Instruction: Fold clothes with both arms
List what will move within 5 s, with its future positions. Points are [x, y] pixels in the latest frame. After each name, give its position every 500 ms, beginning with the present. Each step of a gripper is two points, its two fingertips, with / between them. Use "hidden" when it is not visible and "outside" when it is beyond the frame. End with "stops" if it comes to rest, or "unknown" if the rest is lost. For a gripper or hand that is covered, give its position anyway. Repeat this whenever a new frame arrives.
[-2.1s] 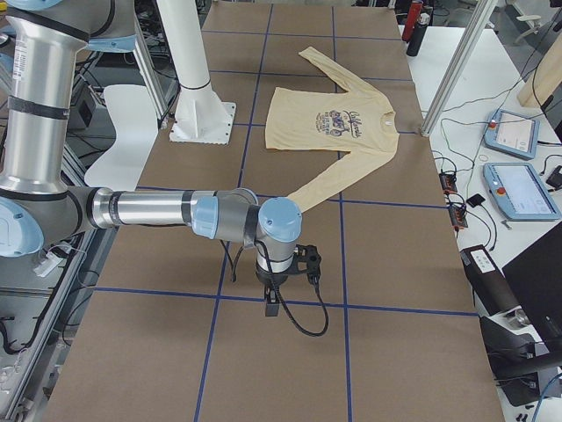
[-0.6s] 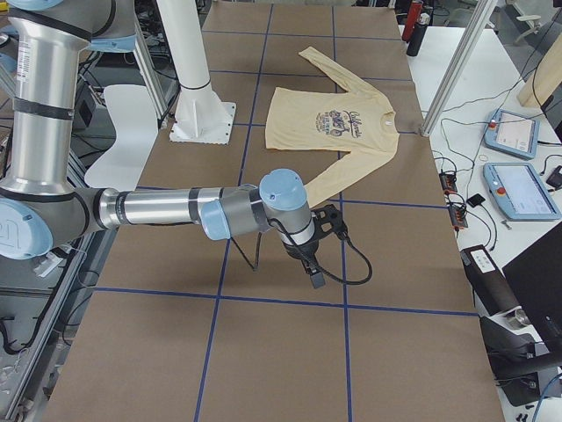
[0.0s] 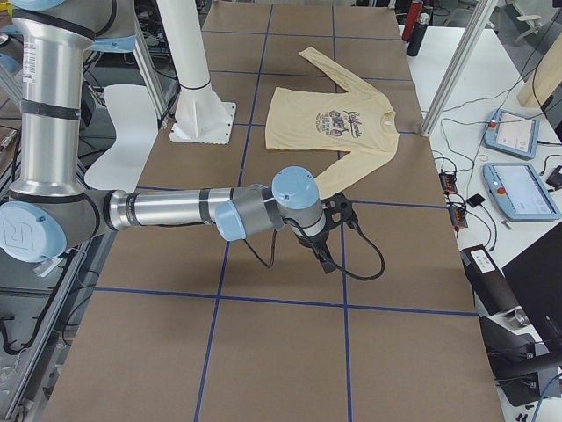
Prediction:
robot's right gripper: [316, 234]/[329, 261] [314, 209]/[319, 235] [301, 190]/[302, 213] [288, 186]/[287, 206] [282, 191]/[282, 204] [279, 195]/[279, 204] [278, 198]/[278, 205] [279, 202]/[279, 203] [291, 199]/[291, 199] [315, 169]/[315, 169] [334, 133]/[334, 133]

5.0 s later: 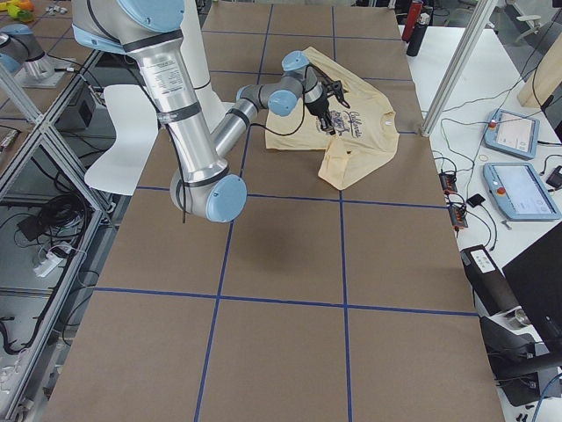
robot's left gripper: outside outside outside outside outside outside outside outside outside outside [335, 6]/[329, 14]
robot's right gripper: [334, 132]/[334, 132] [351, 99]/[352, 99] [367, 75]/[367, 75] [372, 59]/[372, 60] [361, 61]/[361, 61] [359, 61]/[361, 67] [359, 54]/[362, 68] [354, 63]/[356, 76] [348, 97]/[354, 110] [337, 148]/[349, 166] [329, 184]/[342, 205]

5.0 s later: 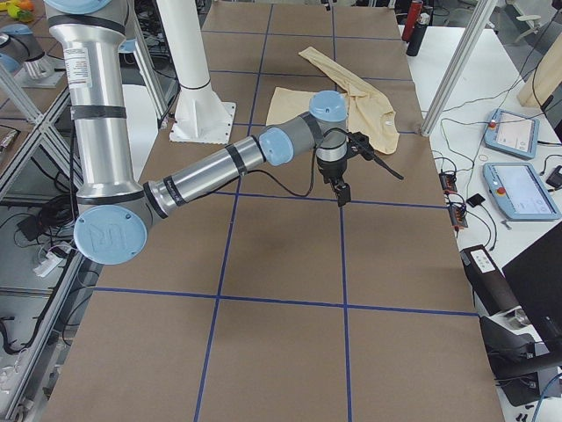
robot's left gripper: [335, 6]/[329, 14] [331, 25]/[327, 33] [323, 39]/[321, 44] [319, 42]/[317, 47] [316, 45]/[314, 49] [312, 47]/[311, 50] [311, 48]/[309, 51] [311, 48]/[309, 51] [310, 50]/[310, 50] [311, 47]/[311, 47] [324, 43]/[324, 44]

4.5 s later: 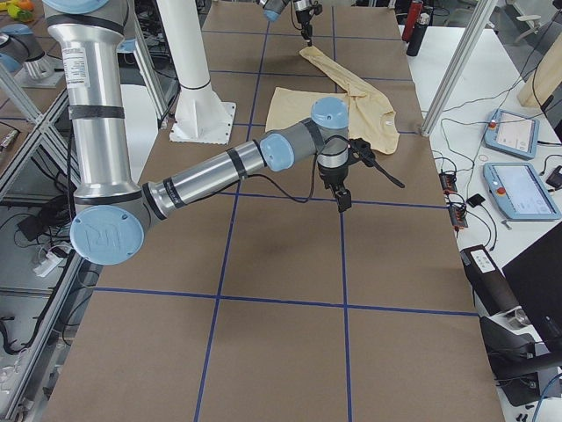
robot's left gripper: [310, 48]/[310, 48] [322, 43]/[322, 43] [341, 44]/[341, 44] [360, 49]/[360, 49] [370, 71]/[370, 71] [367, 103]/[367, 103] [374, 115]/[374, 115] [370, 126]/[372, 128] [365, 121]/[368, 129] [340, 93]/[340, 101] [314, 57]/[311, 64]
robot's right gripper: [329, 189]/[342, 210] [331, 193]/[344, 214] [331, 195]/[344, 217] [331, 196]/[344, 218] [331, 196]/[344, 218] [331, 197]/[344, 219] [331, 196]/[344, 218] [330, 196]/[343, 218] [331, 194]/[343, 216] [325, 176]/[335, 197] [305, 142]/[309, 163]

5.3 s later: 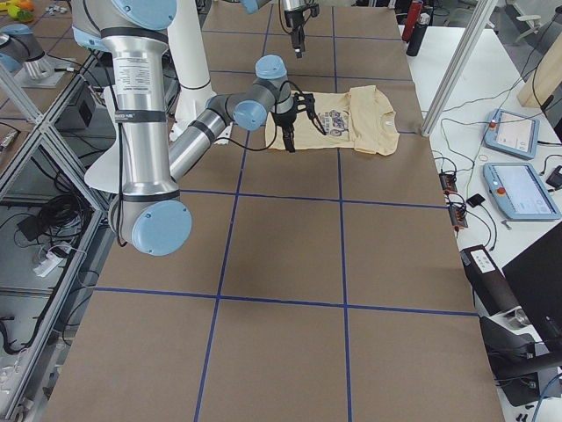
robot's left gripper: [302, 54]/[299, 60] [285, 64]/[284, 72] [283, 71]/[282, 79] [284, 80]/[283, 87] [282, 84]/[280, 91] [282, 87]/[280, 93] [280, 89]/[280, 92] stops
robot's right gripper: [291, 131]/[292, 151] [270, 127]/[268, 145] [264, 126]/[262, 144] [266, 128]/[264, 145] stops

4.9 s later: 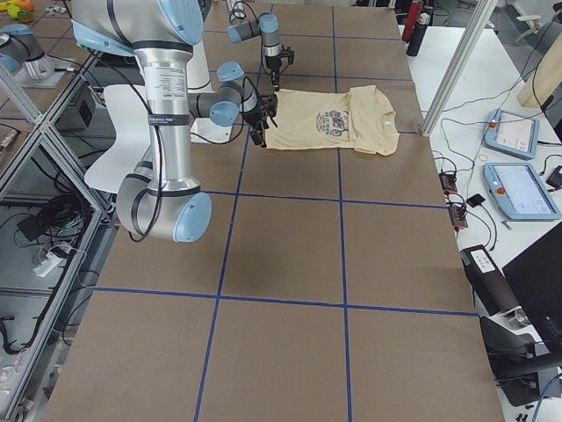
yellow long-sleeve printed shirt: [334, 120] [334, 120] [334, 120] [334, 120] [334, 120] [334, 120] [334, 120] [326, 119] [312, 117] [301, 114] [308, 116]
robot's left gripper: [278, 91]/[278, 92] [277, 91]/[277, 91] [277, 91]/[277, 91] [277, 91]/[277, 91] [277, 91]/[277, 91] [277, 91]/[277, 91] [277, 91]/[277, 91] [273, 83]/[273, 83] [255, 66]/[255, 67] [243, 62]/[243, 62] [258, 70]/[258, 70]
robot's right gripper: [268, 130]/[266, 147] [271, 131]/[269, 147] [270, 139]/[269, 150] [270, 143]/[269, 151] [270, 143]/[269, 150] [269, 144]/[269, 149] [269, 146]/[269, 146] [266, 137]/[266, 137] [246, 128]/[246, 128] [241, 124]/[241, 124] [264, 121]/[264, 121]

